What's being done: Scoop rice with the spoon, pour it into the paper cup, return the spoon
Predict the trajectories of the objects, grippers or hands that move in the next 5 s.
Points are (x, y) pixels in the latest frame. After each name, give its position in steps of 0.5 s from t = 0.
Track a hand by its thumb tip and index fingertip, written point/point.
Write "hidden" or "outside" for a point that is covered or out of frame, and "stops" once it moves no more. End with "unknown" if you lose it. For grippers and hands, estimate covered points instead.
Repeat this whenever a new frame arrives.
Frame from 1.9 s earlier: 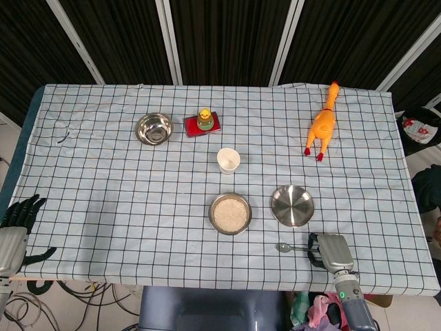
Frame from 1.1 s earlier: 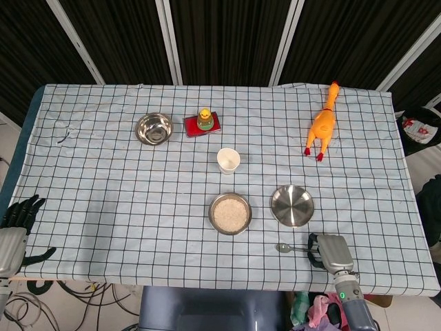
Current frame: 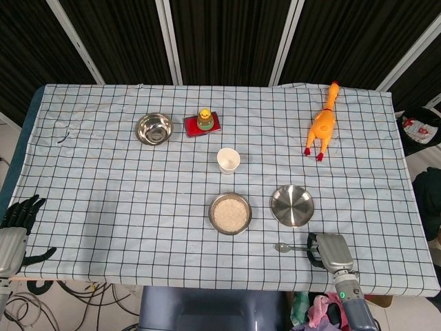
metal spoon: (296, 248) (282, 227) (261, 210) (250, 205) (243, 203) (247, 202) (250, 208) (249, 214) stops
right robot hand: (309, 252)/(310, 246) (297, 228)/(298, 222) (274, 210)/(275, 203) (258, 206)/(256, 198) (247, 203)/(243, 195) (249, 202)/(244, 195) (252, 207)/(247, 200) (253, 213)/(248, 206) (256, 215)/(253, 208) stops

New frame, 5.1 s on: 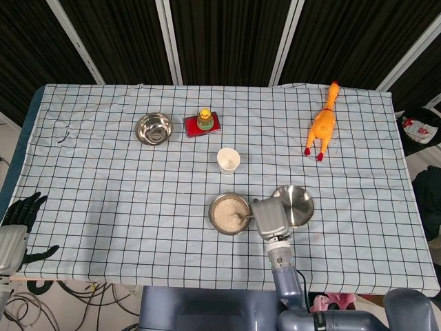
metal spoon: (250, 217) (247, 217) (246, 217) (247, 219) (247, 219) (247, 219) (244, 214) (237, 191) (243, 163) (255, 156) (253, 157)
right robot hand: (257, 217)/(254, 210) (257, 217)/(254, 210) (257, 217)/(254, 210) (258, 219)/(256, 212) (260, 219)/(258, 212) (259, 219)/(257, 212) (257, 215)/(255, 208) (253, 194)/(252, 187) (258, 166)/(258, 159) (267, 158)/(267, 151) (262, 159)/(262, 153)

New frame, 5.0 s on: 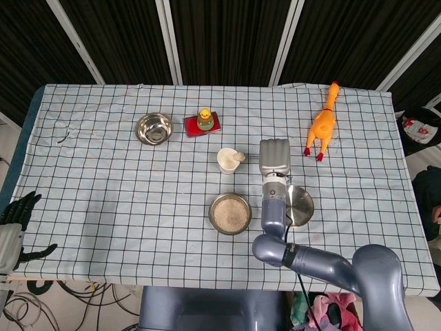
metal spoon: (253, 157) (251, 154) (243, 157) (236, 157) (241, 154) (253, 155) (283, 176) (307, 204) (310, 210) stops
right robot hand: (262, 159)/(262, 153) (256, 155)/(255, 148) (247, 153)/(244, 145) (237, 154)/(232, 148) (241, 153)/(236, 146) (256, 154)/(252, 146) (291, 176)/(291, 167) (318, 205)/(318, 196) (322, 210)/(322, 194) (325, 214)/(323, 189) (352, 235)/(351, 195)

